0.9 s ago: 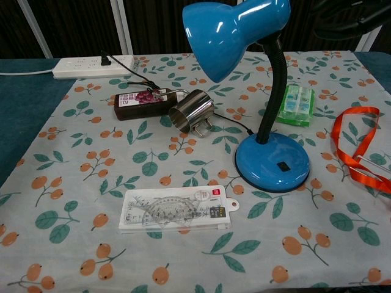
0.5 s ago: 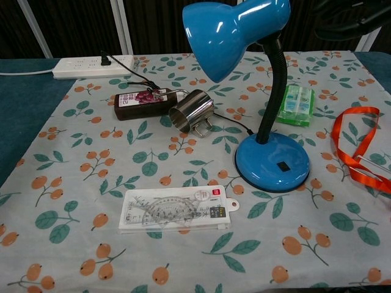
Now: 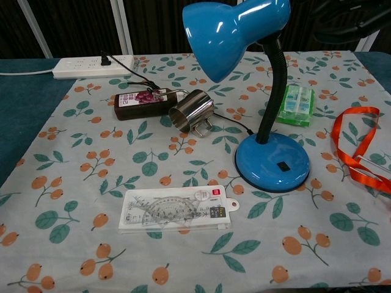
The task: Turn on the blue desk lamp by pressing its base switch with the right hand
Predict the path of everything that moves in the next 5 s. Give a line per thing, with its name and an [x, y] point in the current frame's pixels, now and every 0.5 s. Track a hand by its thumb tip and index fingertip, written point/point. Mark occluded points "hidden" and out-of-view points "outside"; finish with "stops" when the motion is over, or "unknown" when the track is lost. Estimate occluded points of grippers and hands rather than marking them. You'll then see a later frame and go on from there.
right robot hand: [314, 35]/[309, 16] [328, 56]/[311, 30] [361, 119]/[322, 71] [345, 157]/[309, 119] [325, 179]/[293, 154] [317, 185]/[284, 164] [313, 185]/[282, 165] [314, 187]/[283, 167] [317, 178]/[288, 152] [331, 143]/[309, 90] outside

